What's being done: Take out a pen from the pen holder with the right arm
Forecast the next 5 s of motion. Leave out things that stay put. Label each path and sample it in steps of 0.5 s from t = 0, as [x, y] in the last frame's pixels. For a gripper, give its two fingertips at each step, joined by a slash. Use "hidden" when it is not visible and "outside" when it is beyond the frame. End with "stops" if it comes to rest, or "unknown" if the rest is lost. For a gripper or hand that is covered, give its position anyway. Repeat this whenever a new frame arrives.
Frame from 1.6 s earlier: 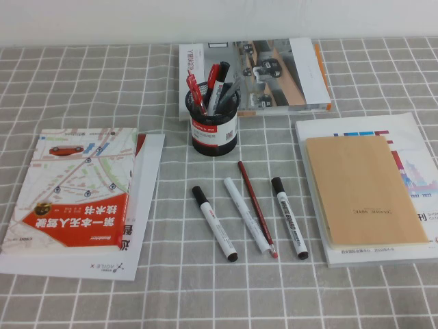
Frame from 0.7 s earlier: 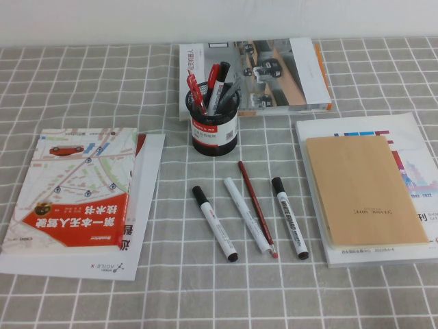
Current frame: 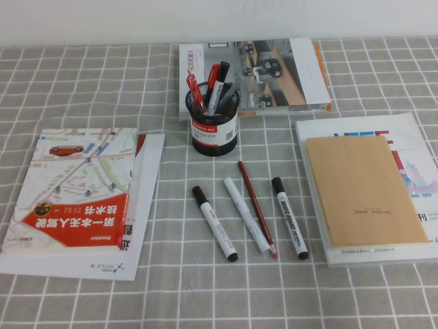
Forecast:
black robot gripper: outside outside [258, 130]/[270, 98] [242, 124]/[250, 87] [220, 115]/[229, 81] [219, 110]/[228, 76] [217, 110]/[227, 76] [216, 113]/[228, 80] [213, 110]/[227, 78] [209, 110]/[224, 83] [208, 109]/[220, 92]

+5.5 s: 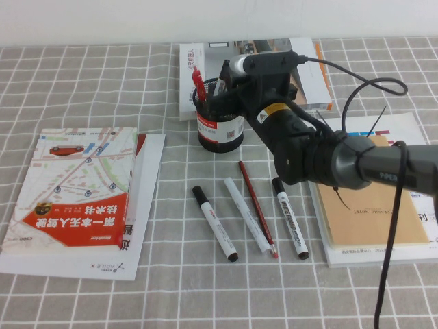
grey translucent pen: hidden [218, 92] [247, 132] [275, 173] [280, 193] [279, 207] [277, 216] stops
black robot gripper: [205, 106]/[214, 97] [195, 71]/[205, 66] [218, 101]/[229, 99] [240, 130]/[253, 132] [242, 146]/[257, 152] [238, 157]/[255, 167] [236, 164]/[253, 177] [241, 159]/[256, 170] [295, 150]/[303, 157] [418, 184]/[424, 197] outside

